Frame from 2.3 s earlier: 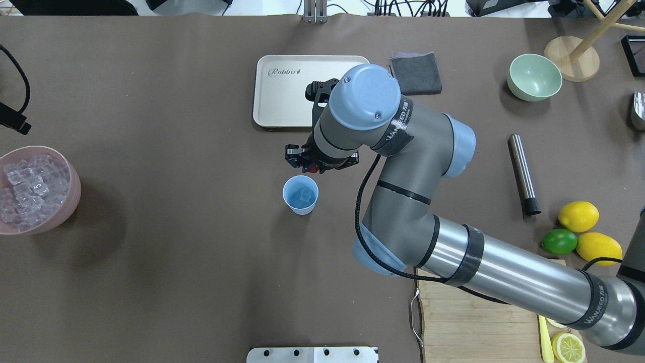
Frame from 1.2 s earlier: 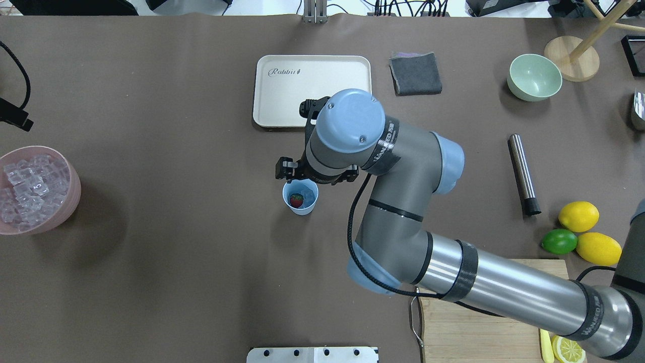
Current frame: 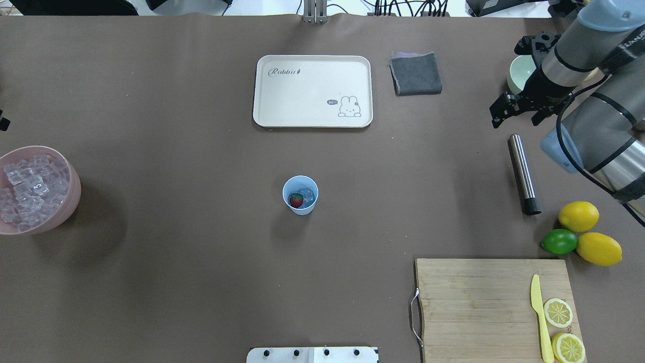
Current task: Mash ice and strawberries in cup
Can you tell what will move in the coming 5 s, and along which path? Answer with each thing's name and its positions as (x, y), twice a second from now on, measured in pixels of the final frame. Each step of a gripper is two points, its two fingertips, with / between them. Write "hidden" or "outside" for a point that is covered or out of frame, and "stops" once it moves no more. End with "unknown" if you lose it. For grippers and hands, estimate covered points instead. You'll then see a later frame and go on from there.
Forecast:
steel muddler with black tip: (524, 174) (524, 174) (524, 174) (524, 170) (522, 153) (473, 142) (394, 144) (334, 146) (319, 150) (311, 154) (305, 158)
robot's left gripper: outside/(6, 126) outside outside outside outside outside outside outside outside outside outside
robot's right gripper: (492, 127)/(528, 125) (517, 135)/(551, 135) (507, 148)/(539, 147) (507, 157)/(526, 155) (507, 139)/(516, 139) (467, 115)/(478, 114) (368, 118)/(380, 117) (326, 121)/(339, 119) (310, 129)/(324, 126) (302, 134)/(316, 131) (294, 138)/(307, 135)

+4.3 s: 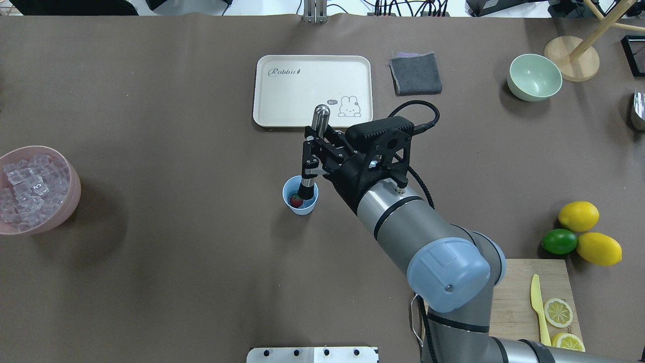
steel muddler with black tip: (313, 152) (308, 156) (302, 160) (298, 159) (292, 150) (292, 149) (294, 155) (296, 158) (312, 137) (378, 120) (470, 137)
robot's right gripper: (306, 130)/(320, 127) (295, 136)/(309, 133) (293, 139)/(306, 136) (291, 140)/(304, 136) (278, 126)/(292, 122) (286, 132)/(299, 127) (289, 141)/(301, 137) (284, 141)/(296, 136) (292, 112)/(306, 107) (367, 92)/(380, 90) (465, 110)/(477, 111)

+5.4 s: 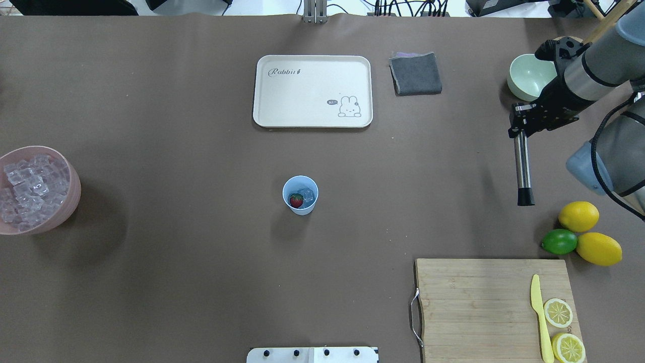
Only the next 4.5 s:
steel muddler with black tip: (521, 155) (533, 167) (537, 174) stops
robot's right gripper: (507, 135)/(518, 135) (522, 152)/(533, 152) (523, 158)/(538, 157) (530, 138)/(564, 137) (593, 117)/(632, 116) outside outside outside outside outside

